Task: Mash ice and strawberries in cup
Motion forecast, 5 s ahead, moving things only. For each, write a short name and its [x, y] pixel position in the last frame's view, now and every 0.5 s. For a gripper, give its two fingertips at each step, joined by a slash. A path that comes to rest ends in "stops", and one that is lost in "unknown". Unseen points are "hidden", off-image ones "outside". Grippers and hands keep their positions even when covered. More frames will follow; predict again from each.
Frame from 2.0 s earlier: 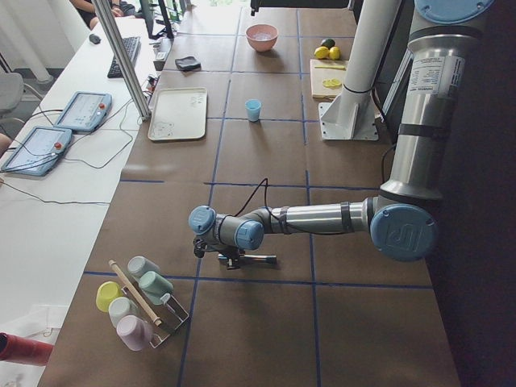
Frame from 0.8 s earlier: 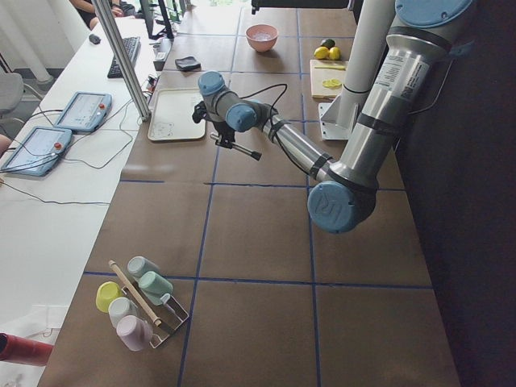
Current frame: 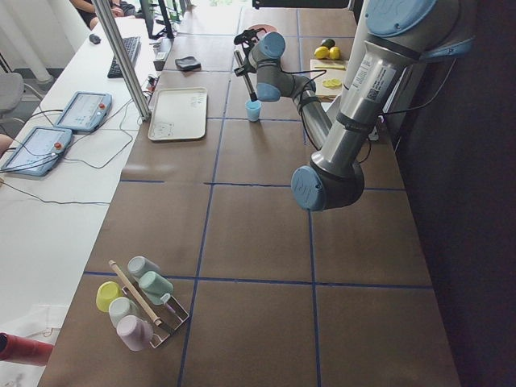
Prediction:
metal muddler with black tip: [246, 76] [248, 79] [250, 82] [252, 84] [254, 86] [256, 88] [247, 92] [233, 97] [223, 128] [219, 192] [228, 218]
robot's left gripper: [241, 74]/[246, 71] [249, 69]/[254, 67] [248, 76]/[253, 74] [248, 81]/[252, 79] [251, 85]/[255, 83] [253, 86]/[257, 84] [251, 73]/[256, 71] [230, 74]/[235, 72] [210, 127]/[215, 124] [208, 195]/[212, 191] [233, 237]/[235, 231]
robot's right gripper: [258, 11]/[261, 8] [259, 8]/[262, 6] [259, 8]/[262, 5] [259, 8]/[262, 5] [259, 8]/[262, 5] [259, 8]/[262, 5] [259, 8]/[263, 5] [262, 8]/[266, 6] [266, 9]/[269, 6] [269, 7]/[271, 4] [271, 9]/[272, 4]

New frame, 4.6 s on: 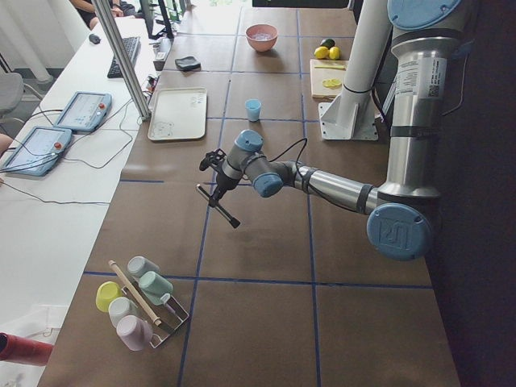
metal muddler with black tip: [218, 206] [231, 222] [243, 239] [256, 255] [258, 259] stops
robot's left gripper: [212, 207]/[216, 203] [238, 242]/[239, 236] [248, 254]/[248, 248] [251, 261]/[251, 255] [253, 262]/[254, 253] [250, 255]/[253, 236] [251, 235]/[255, 213] [247, 258]/[253, 231] [253, 272]/[255, 241] [253, 270]/[256, 240] [257, 261]/[262, 231]
robot's right gripper: [270, 8]/[272, 3] [272, 8]/[272, 3] [271, 6]/[271, 1] [271, 5]/outside [271, 4]/outside [271, 4]/outside [272, 4]/outside outside stops

